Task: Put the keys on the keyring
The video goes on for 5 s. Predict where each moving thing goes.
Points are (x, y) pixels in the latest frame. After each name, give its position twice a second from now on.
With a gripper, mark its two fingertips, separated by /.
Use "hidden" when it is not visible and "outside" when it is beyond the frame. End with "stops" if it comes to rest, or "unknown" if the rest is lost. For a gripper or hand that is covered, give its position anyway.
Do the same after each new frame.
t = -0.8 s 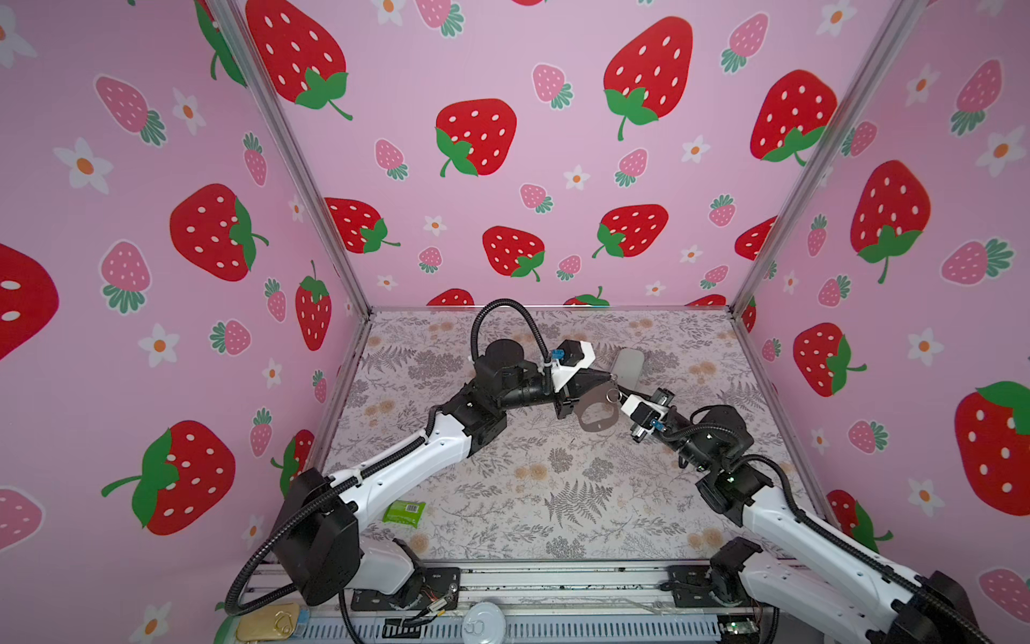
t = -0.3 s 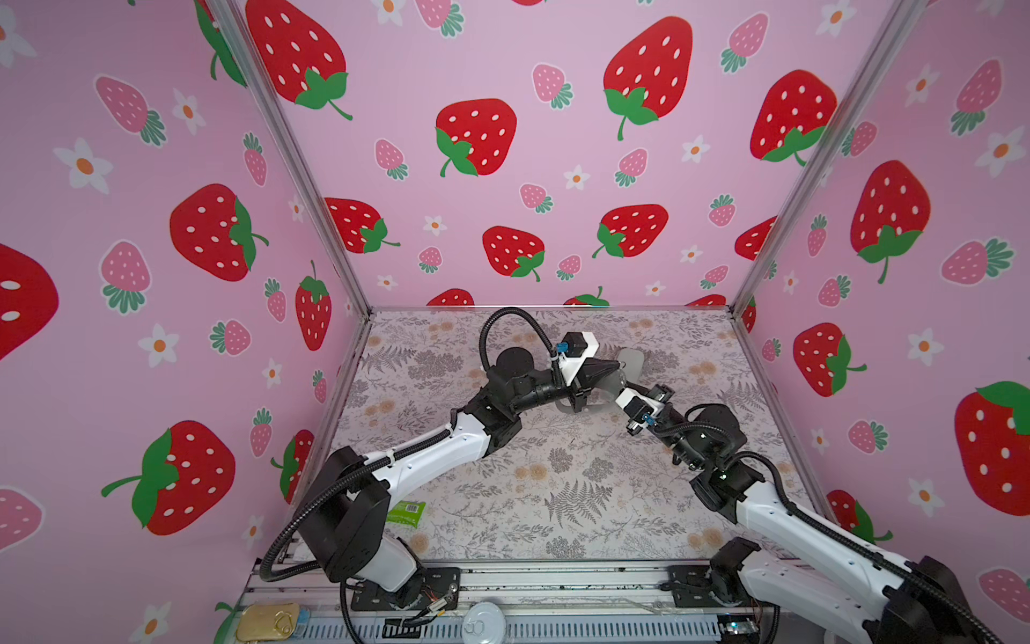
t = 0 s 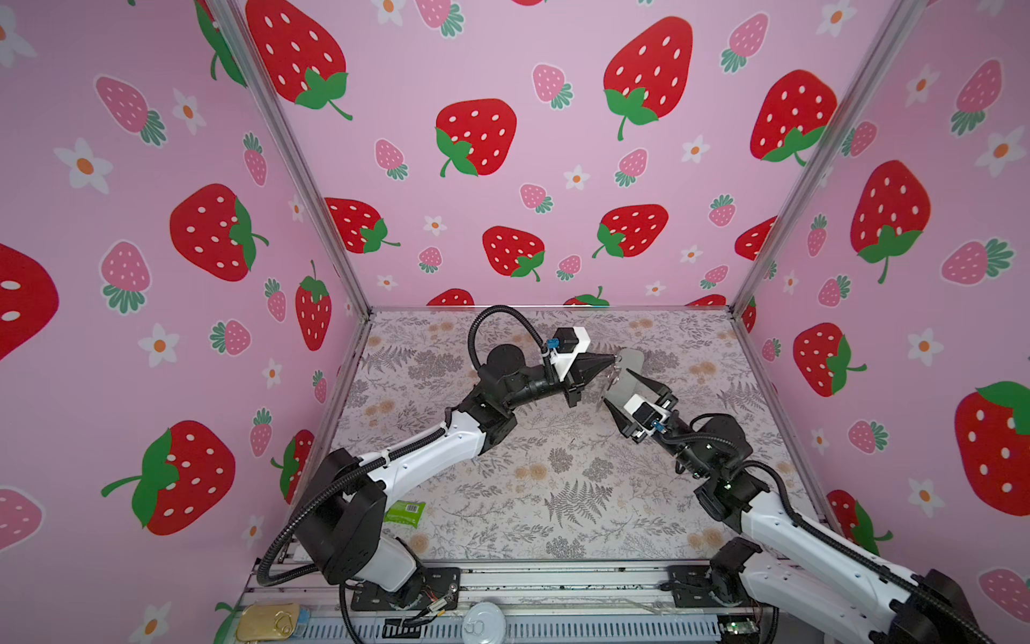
flat metal loop with keyring: (618, 388) (608, 383) (610, 377) (610, 372) (596, 379) (582, 385) (585, 381) (591, 373) (597, 374) (601, 382) (595, 389)
robot's left gripper: (613, 357)/(613, 357) (610, 356)/(610, 356) (611, 348)/(611, 348) (611, 345)/(611, 345) (591, 342)/(599, 350) (541, 344)/(562, 357) (558, 393)/(573, 415) (583, 414)/(596, 437) (584, 416)/(596, 438) (596, 398)/(605, 411) (598, 397)/(600, 398)
robot's right gripper: (604, 396)/(627, 370) (613, 410)/(644, 378) (612, 398)/(631, 380) (613, 385)/(615, 383) (605, 382)/(605, 382) (585, 388)/(585, 388) (590, 391)/(590, 391) stops

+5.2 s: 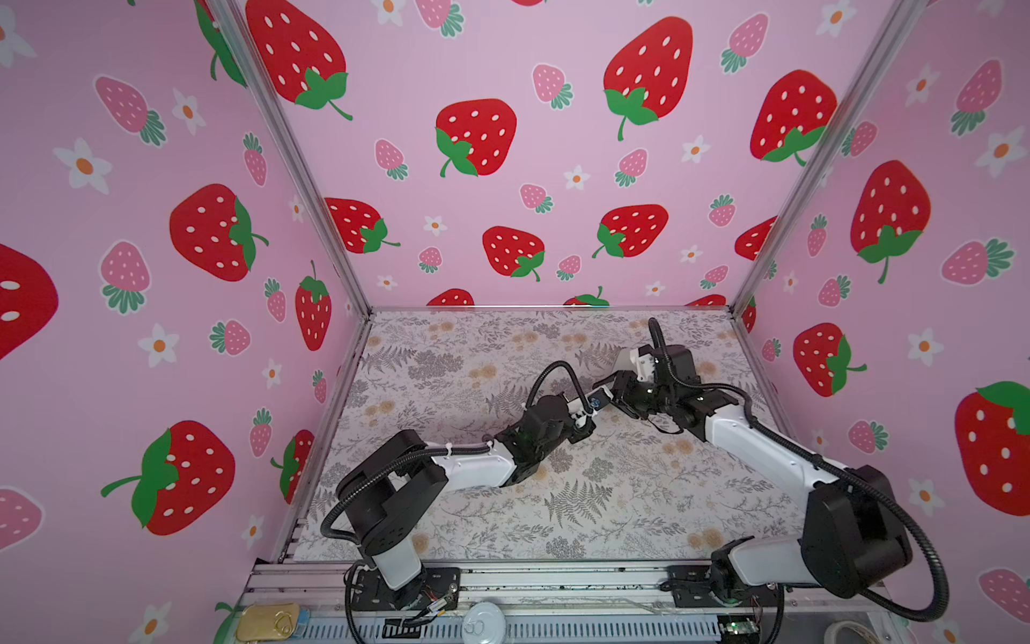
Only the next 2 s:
flat metal loop with keyring: (592, 391) (568, 390) (525, 402) (505, 404) (505, 404)
robot's left gripper: (592, 396)/(592, 396) (558, 389)/(558, 389) (514, 393)/(515, 393) (472, 385)/(505, 389) (418, 401)/(457, 401)
robot's right gripper: (594, 386)/(606, 397) (603, 382)/(628, 395) (609, 396)/(636, 406) (636, 391)/(671, 396) (672, 402)/(713, 404)

